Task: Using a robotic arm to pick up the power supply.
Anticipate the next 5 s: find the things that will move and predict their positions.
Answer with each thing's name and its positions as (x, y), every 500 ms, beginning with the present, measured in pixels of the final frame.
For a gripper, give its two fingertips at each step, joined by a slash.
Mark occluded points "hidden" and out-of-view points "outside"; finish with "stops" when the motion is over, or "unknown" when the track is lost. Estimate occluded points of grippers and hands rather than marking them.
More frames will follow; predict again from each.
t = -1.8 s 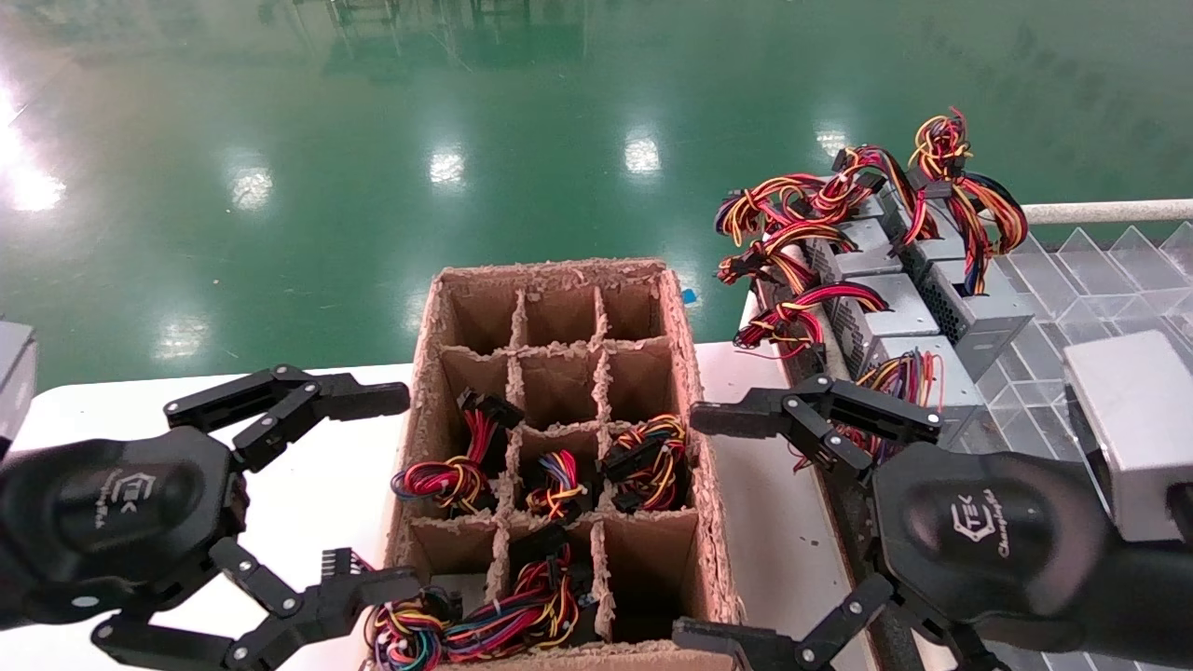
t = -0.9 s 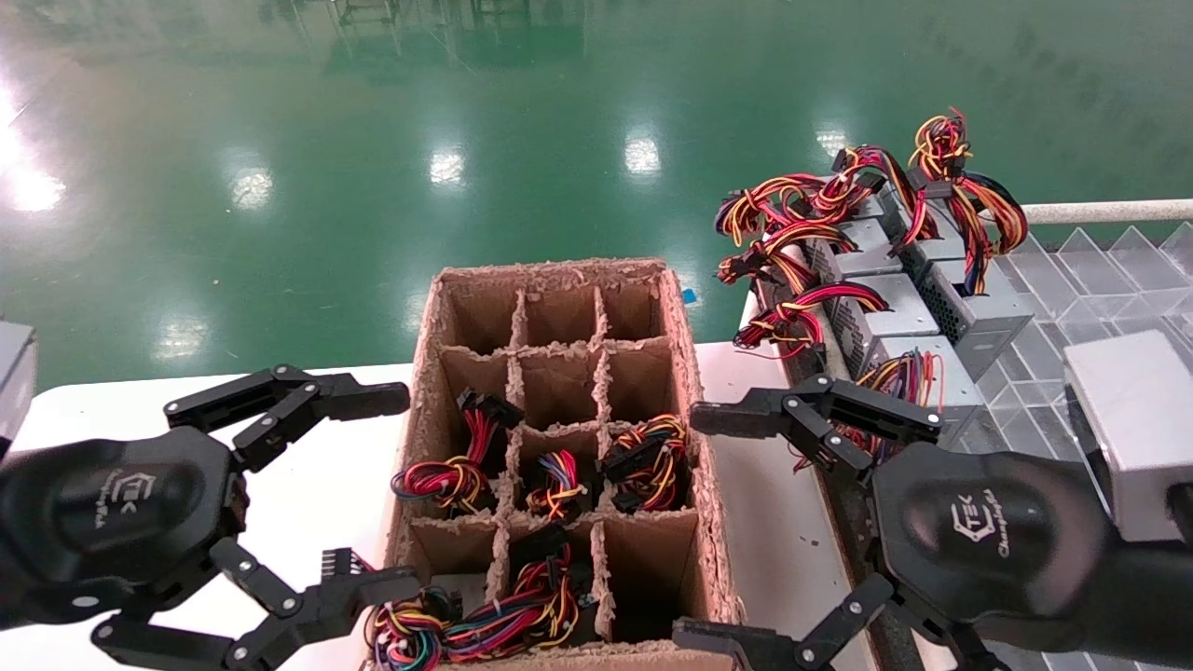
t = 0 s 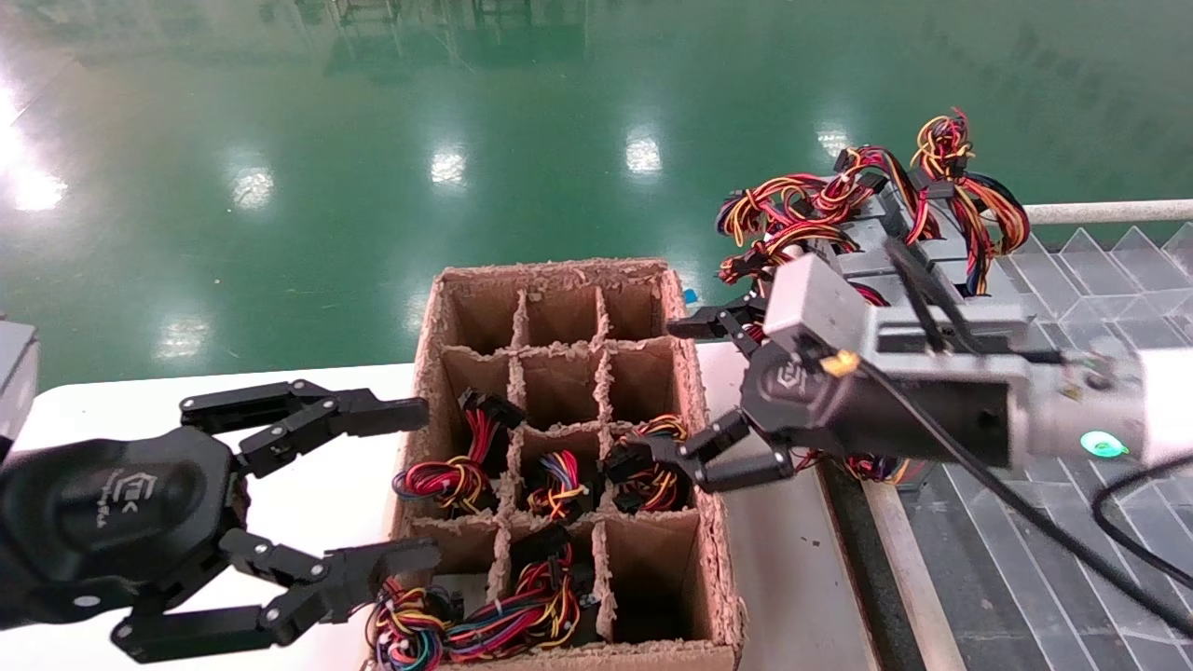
grey power supply with coloured cables: (647, 488) (647, 488) (647, 488) (647, 489) (645, 487) (647, 462) (683, 389) (720, 315) (819, 321) (961, 381) (1103, 441)
robot's left gripper: (428, 551)/(420, 410) (443, 508)/(438, 440) (446, 480)/(445, 463) stops
robot's right gripper: (652, 448)/(679, 359) (653, 470)/(679, 398) (653, 486)/(670, 428) (653, 476)/(661, 447) (651, 450)/(655, 429) (645, 436)/(648, 416) (654, 348)/(658, 326) (772, 134)/(780, 108) outside outside outside

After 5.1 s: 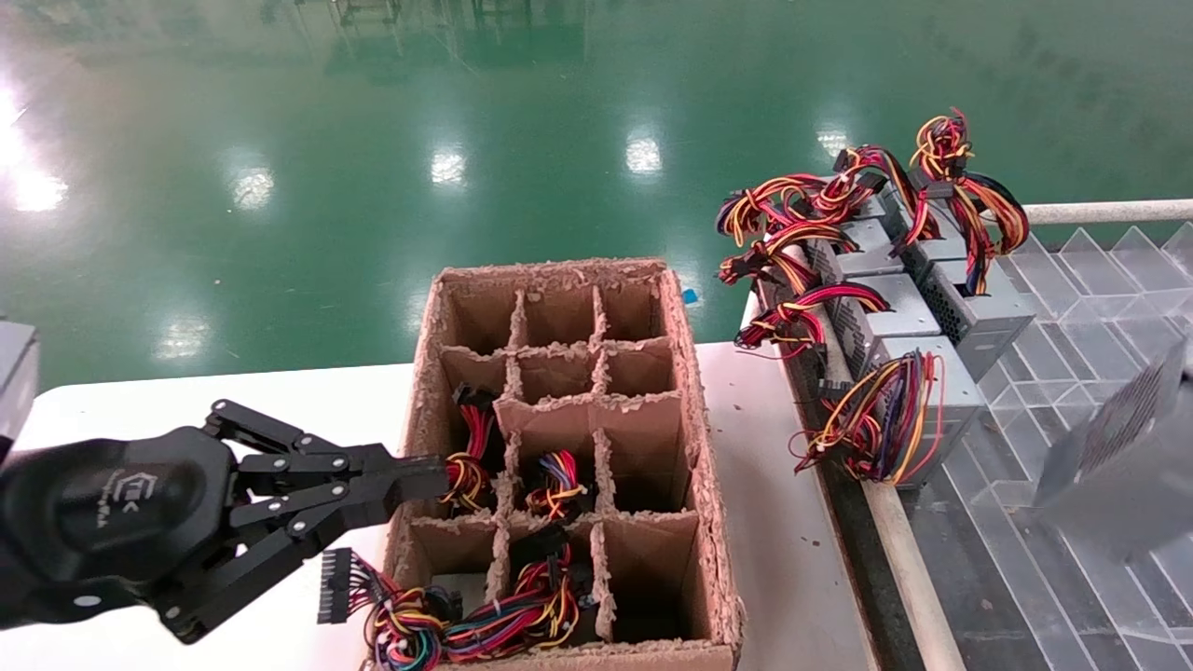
grey power supply with coloured cables: (1131, 453) (1010, 458) (968, 470) (964, 478) stops
robot's left gripper: (446, 476)/(446, 467) (446, 476)/(446, 467) (446, 476)/(446, 467) (446, 476)/(446, 467) (446, 476)/(446, 467) (446, 476)/(446, 467) (446, 476)/(446, 467) (446, 486)/(444, 458) (440, 520)/(434, 431) (424, 559)/(416, 406) (413, 576)/(406, 397)
robot's right gripper: outside (1141, 331)/(1148, 316) (1052, 356)/(1057, 344) (1016, 391)/(1022, 376) (1020, 401)/(1037, 358) (1031, 395)/(1070, 306) (990, 399)/(1033, 283) (899, 451)/(928, 328) (821, 510)/(839, 375) (750, 584)/(759, 427) (707, 643)/(710, 465)

